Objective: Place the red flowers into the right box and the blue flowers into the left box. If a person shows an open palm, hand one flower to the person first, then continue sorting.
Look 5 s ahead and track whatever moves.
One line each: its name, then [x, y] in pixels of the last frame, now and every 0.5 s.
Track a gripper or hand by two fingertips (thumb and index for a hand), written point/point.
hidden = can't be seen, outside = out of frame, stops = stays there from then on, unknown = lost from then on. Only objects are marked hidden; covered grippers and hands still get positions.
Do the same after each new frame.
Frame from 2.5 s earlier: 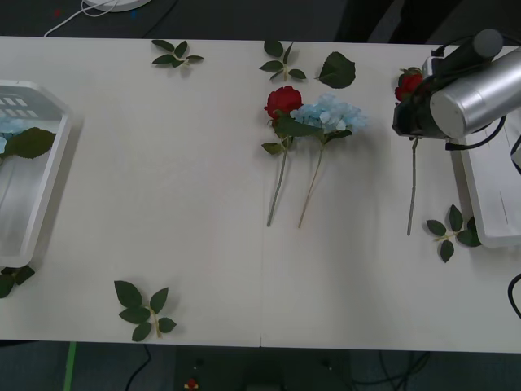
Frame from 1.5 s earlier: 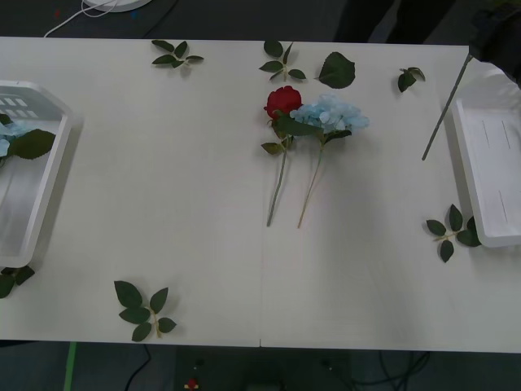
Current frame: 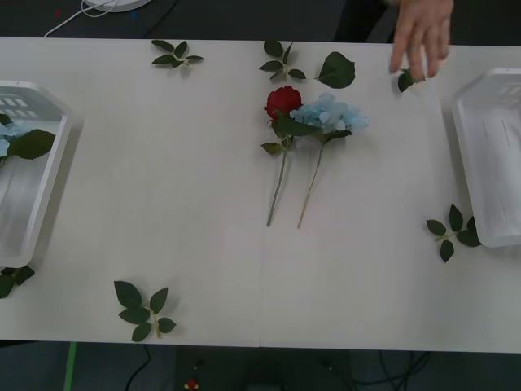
human hand: [388, 2]/[393, 72] [400, 24]/[404, 86] [451, 29]/[447, 70] [506, 34]/[498, 48] outside outside outside outside outside outside outside
robot's left gripper: outside outside outside outside outside outside outside outside [70, 89]/[16, 106] [128, 79]/[76, 90] [136, 81]/[85, 92]
robot's right gripper: outside outside outside outside outside [431, 1]/outside [417, 97]/[454, 96] [351, 138]/[394, 143] [315, 143]/[357, 147] [308, 149]/[348, 152] [312, 155]/[346, 155]

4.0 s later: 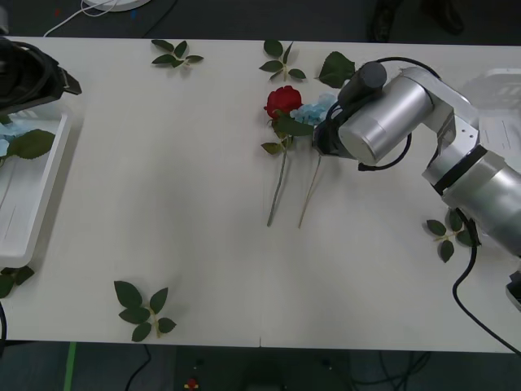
red rose: hidden hidden hidden hidden [512, 10] [485, 5] [484, 5] hidden hidden hidden hidden
blue hydrangea: [322, 143] [323, 144] [324, 144] [324, 141] [322, 134] [345, 79] [371, 40] [369, 20] [362, 18] [356, 16] hidden
human hand: outside outside outside outside outside [227, 6]/[234, 47] [216, 29]/[236, 85] [245, 28]/[265, 77] [305, 27]/[314, 57] [366, 26]/[363, 37] outside
robot's left gripper: [70, 89]/[16, 106] [128, 79]/[76, 90] [136, 81]/[85, 92] [136, 81]/[85, 92] [137, 81]/[85, 92] [137, 80]/[85, 91] [149, 85]/[101, 97] [169, 96]/[128, 100] [167, 99]/[126, 99] stops
robot's right gripper: [315, 143]/[357, 147] [308, 149]/[348, 152] [312, 155]/[346, 155] [328, 154]/[328, 154] [320, 143]/[320, 144] [337, 91]/[337, 91] [377, 16]/[377, 16] outside outside outside outside

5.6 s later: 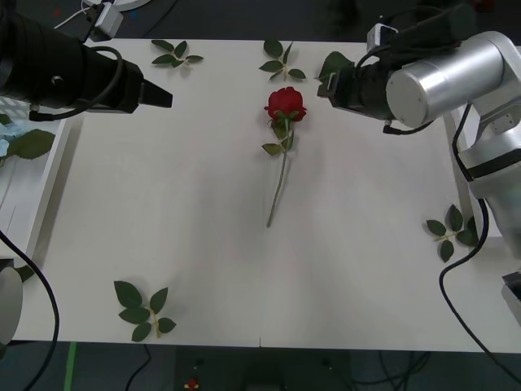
red rose: [283, 143] [283, 143] [283, 143] [284, 143] [287, 143] [292, 137] [334, 106] [430, 75] hidden hidden hidden
robot's left gripper: [166, 100]/[127, 100] [150, 141]/[128, 106] [132, 151]/[121, 101] [145, 158]/[135, 109] [147, 162]/[135, 115] stops
robot's right gripper: [323, 89]/[364, 101] [292, 119]/[333, 130] [273, 138]/[312, 143] [277, 145]/[304, 147] [288, 144]/[288, 145] [286, 143]/[286, 143] [328, 100]/[328, 100] [474, 71]/[474, 71] outside outside outside

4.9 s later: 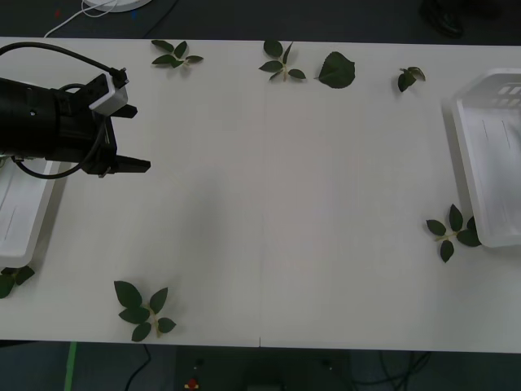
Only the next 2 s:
robot's right gripper: outside outside outside [419, 87]/[459, 74] [405, 115]/[422, 85]

